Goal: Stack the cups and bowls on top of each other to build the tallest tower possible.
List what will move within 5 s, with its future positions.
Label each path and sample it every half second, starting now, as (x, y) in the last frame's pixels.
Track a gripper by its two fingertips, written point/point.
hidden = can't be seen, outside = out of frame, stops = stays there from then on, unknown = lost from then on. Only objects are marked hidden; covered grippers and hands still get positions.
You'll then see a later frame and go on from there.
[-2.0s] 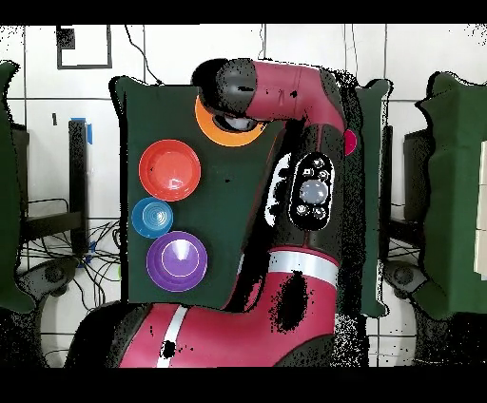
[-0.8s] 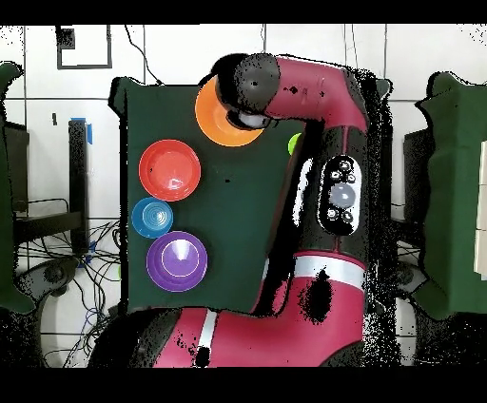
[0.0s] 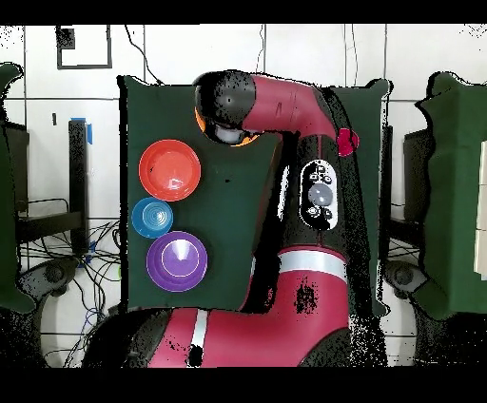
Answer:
red bowl: (170, 170) (170, 170) (170, 170) (170, 170) (170, 170) (170, 170) (169, 170) (168, 170) (169, 169) (172, 167) (179, 166)
gripper: (228, 124)/(243, 128) (211, 142)/(227, 146) (199, 145)/(214, 150) (197, 143)/(211, 148) (198, 141)/(213, 146) (202, 149)/(209, 151) (202, 154)/(202, 154) (196, 154)/(207, 157) (198, 163)/(211, 167) (206, 167)/(219, 172) (206, 172)/(218, 177)

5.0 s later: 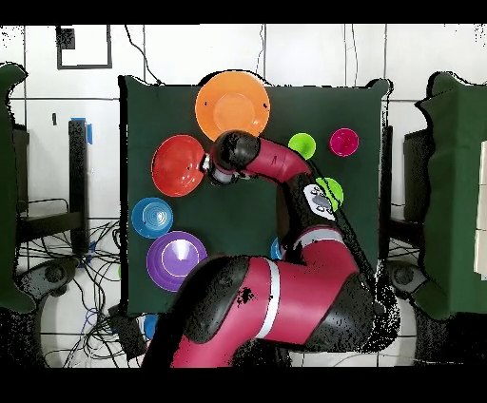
red bowl: (180, 166) (172, 164) (161, 162) (154, 160) (153, 160) (153, 160) (153, 160) (153, 160) (148, 158) (148, 153) (149, 140)
gripper: (206, 172)/(219, 177) (203, 172)/(215, 177) (196, 168)/(209, 173) (191, 161)/(205, 166) (186, 160)/(200, 165) (176, 163)/(190, 167) (171, 166)/(185, 170) (167, 174)/(180, 178) (172, 168)/(173, 168) (171, 163)/(171, 163) (172, 158)/(172, 158)

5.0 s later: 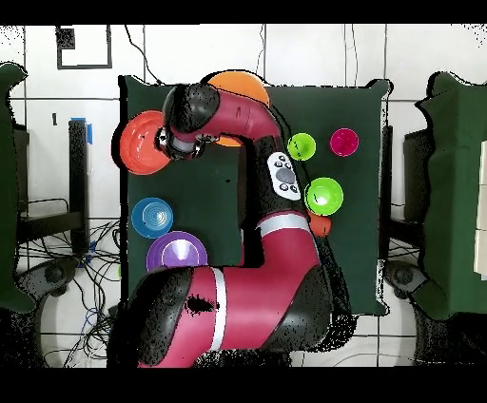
red bowl: (148, 142) (155, 120) (178, 97) (199, 92) (217, 90) (230, 93) (234, 103) (234, 108) (234, 110) (235, 109) (239, 110)
gripper: (172, 158)/(172, 158) (181, 132)/(181, 132) (205, 110)/(205, 110) (224, 106)/(224, 106) (240, 104)/(240, 104) (255, 107)/(255, 107) (255, 118)/(255, 118) (247, 121)/(257, 126) (243, 118)/(255, 125) (243, 115)/(255, 122) (242, 101)/(256, 108)

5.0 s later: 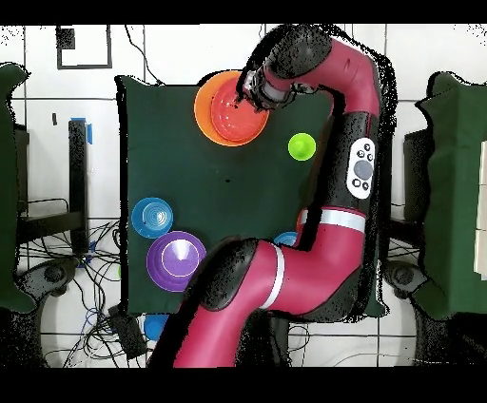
gripper: (242, 103)/(256, 110) (236, 86)/(251, 94) (237, 83)/(252, 90) (227, 98)/(243, 104) (205, 130)/(220, 137) (199, 159)/(214, 165) (195, 184)/(209, 190) (186, 196)/(200, 202) (173, 205)/(187, 210) (168, 205)/(183, 210) (168, 201)/(182, 205)

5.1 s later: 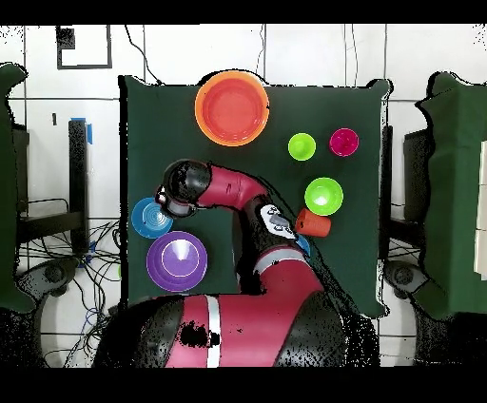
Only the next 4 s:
translucent blue bowl: (152, 217) (152, 217) (156, 219) (157, 218) (161, 196) (166, 161) (180, 124) (204, 109) (224, 106)
gripper: (167, 206)/(180, 211) (168, 217)/(181, 221) (176, 221)/(176, 221) (177, 219)/(177, 219) (182, 190)/(182, 190) (190, 153)/(190, 153) (208, 125)/(208, 125) (233, 113)/(233, 113) (249, 116)/(249, 116)

